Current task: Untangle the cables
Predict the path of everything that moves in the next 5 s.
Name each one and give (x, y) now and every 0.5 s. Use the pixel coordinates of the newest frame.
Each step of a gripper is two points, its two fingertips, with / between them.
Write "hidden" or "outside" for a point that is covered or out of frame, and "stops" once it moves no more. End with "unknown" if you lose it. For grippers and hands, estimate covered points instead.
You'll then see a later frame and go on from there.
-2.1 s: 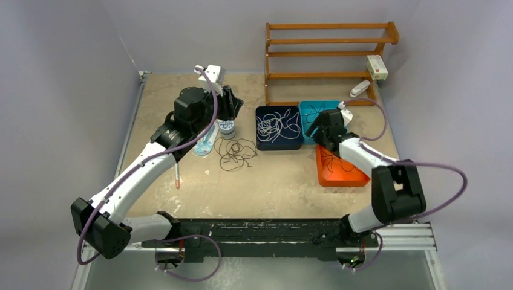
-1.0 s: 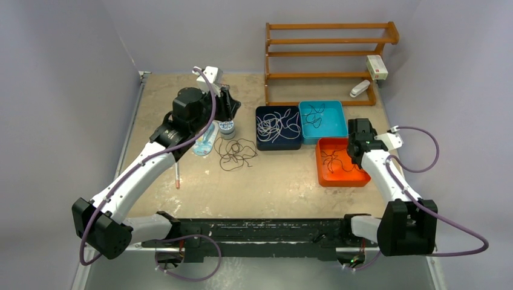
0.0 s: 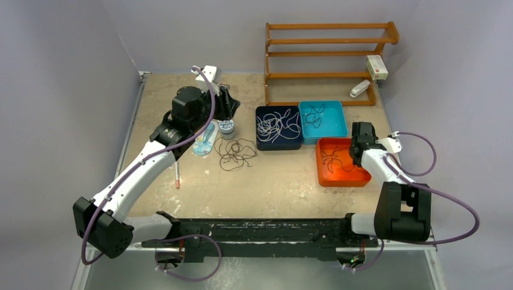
robot's left gripper: (230, 100)/(239, 102) (230, 100)/(238, 102) (229, 100)/(238, 101) (229, 100)/(238, 102) (229, 100)/(238, 101) (230, 100)/(238, 102) (226, 105)/(234, 105) (212, 141)/(224, 137) (210, 147)/(219, 143) (215, 147)/(220, 145) (216, 144)/(217, 144)
robot's right gripper: (361, 152)/(364, 160) (361, 156)/(362, 159) (362, 157)/(362, 157) (349, 153)/(349, 153) (341, 153)/(342, 154) (348, 138)/(353, 146) (328, 112)/(340, 117) (303, 114)/(317, 114) (301, 114)/(315, 113) (300, 116)/(314, 115) (304, 113)/(321, 112)

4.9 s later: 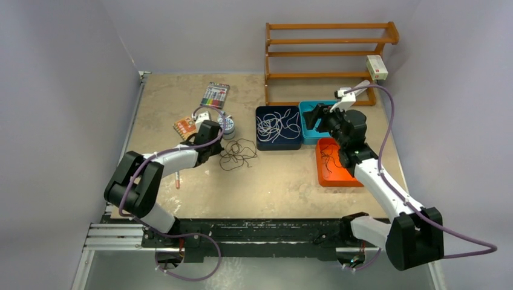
long thin brown cable: (236, 151) (233, 148) (231, 144) (235, 136) (238, 128) (238, 117) (236, 104) (233, 95) (228, 95) (233, 96) (234, 95)
thin dark brown cable: (236, 156) (236, 156) (236, 156) (237, 158) (237, 160) (236, 160) (234, 159) (232, 168) (227, 174) stops
robot's left gripper: (217, 146)/(217, 146) (216, 129)/(217, 129) (223, 118)/(224, 118) (232, 114)/(233, 114) (237, 110)/(238, 111) (239, 101)/(240, 102) (232, 81)/(233, 81) (220, 68)/(222, 68) (219, 67)/(220, 67) (222, 69)/(223, 69) (225, 69)/(226, 70)
robot's right gripper: (304, 112)/(319, 111) (306, 113)/(324, 112) (306, 111)/(325, 110) (287, 119)/(302, 108) (258, 127)/(269, 113) (243, 125)/(251, 113) (239, 133)/(244, 128) (245, 143)/(249, 138) (252, 142)/(260, 130) (259, 136)/(273, 114) (245, 129)/(257, 107)

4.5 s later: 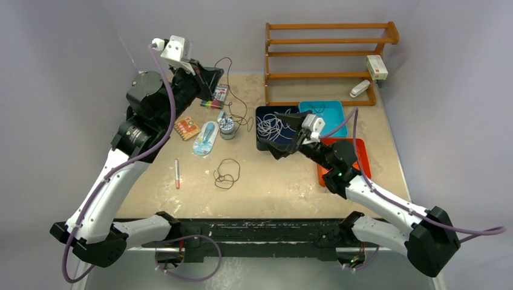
long thin brown cable: (233, 96) (234, 96) (235, 95) (236, 94) (238, 93) (247, 88) (299, 101) (328, 120) hidden hidden (337, 162)
robot's left gripper: (221, 69)/(223, 69) (225, 69)/(226, 70) (225, 69)/(226, 69) (226, 70)/(227, 70) (227, 71)/(228, 72) (226, 78)/(233, 80) (224, 81)/(236, 84) (228, 83)/(239, 86) stops
robot's right gripper: (260, 137)/(274, 115) (246, 129)/(258, 107) (239, 122)/(246, 107) (239, 117)/(243, 108) (240, 114)/(240, 114) (260, 98)/(260, 98) (298, 106)/(298, 106) (325, 127)/(325, 127) (334, 139)/(334, 139) (340, 146)/(340, 146) (346, 145)/(346, 145)

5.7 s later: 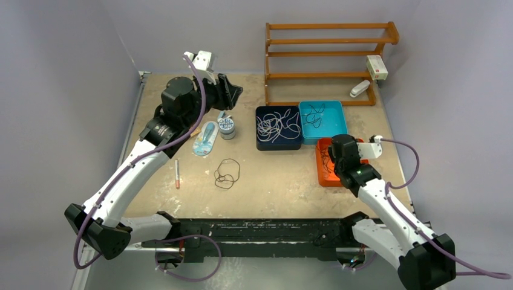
robot's left gripper: (230, 85)/(242, 88) (230, 85)/(242, 88) (231, 87)/(242, 89) (230, 87)/(241, 90) (231, 89)/(242, 92) (230, 113)/(240, 114) (216, 148)/(226, 147) (218, 155)/(229, 155) (217, 161)/(228, 162) (220, 158)/(228, 159) (224, 155)/(226, 155)
robot's right gripper: (334, 144)/(334, 144) (343, 154)/(343, 154) (353, 154)/(353, 154) (346, 154)/(348, 158) (347, 140)/(354, 156) (342, 127)/(354, 139) (298, 119)/(314, 120) (288, 123)/(302, 121) (285, 124)/(299, 121) stops

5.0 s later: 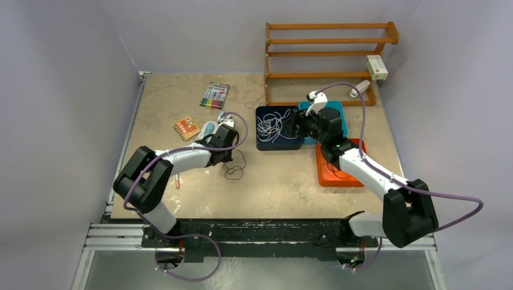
thin dark brown cable: (233, 166) (233, 154) (232, 152) (232, 154) (232, 154) (236, 148) (237, 141) (238, 135) stops
robot's left gripper: (224, 155)/(226, 155) (223, 143)/(224, 143) (221, 138)/(222, 138) (224, 138)/(225, 138) (224, 137)/(225, 137) (224, 135)/(225, 135) (218, 125)/(227, 127) (217, 125)/(227, 129) (224, 123)/(230, 127) (229, 119)/(230, 119) (228, 114)/(229, 115)
robot's right gripper: (283, 123)/(298, 120) (277, 122)/(290, 116) (256, 141)/(266, 129) (238, 139)/(246, 127) (234, 133)/(240, 125) (237, 130)/(237, 129) (236, 112)/(236, 112) (238, 117)/(238, 117) (237, 119)/(237, 119) (237, 121)/(238, 119) (238, 128)/(241, 120)

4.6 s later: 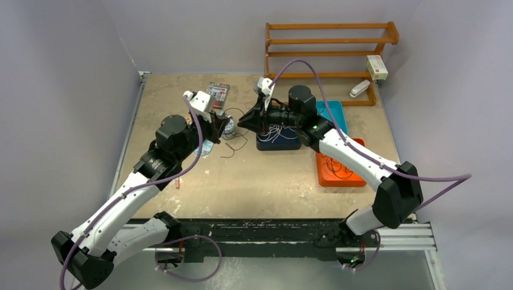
thin dark brown cable: (235, 135) (235, 134) (236, 134) (237, 133) (237, 132) (253, 133) (292, 134) (330, 136) (343, 149) (340, 160) (339, 162)
robot's left gripper: (228, 118)/(229, 118) (228, 114)/(229, 115) (229, 115)/(230, 115) (230, 115)/(231, 116) (230, 115)/(231, 116) (228, 114)/(232, 116) (227, 113)/(238, 118) stops
robot's right gripper: (238, 123)/(239, 120) (238, 128)/(240, 120) (241, 131)/(244, 121) (240, 131)/(243, 119) (239, 133)/(240, 127) (241, 128)/(241, 128) (279, 120)/(279, 120) (333, 135)/(333, 135) (342, 150)/(342, 150) (337, 152)/(343, 161) (347, 140)/(357, 156)

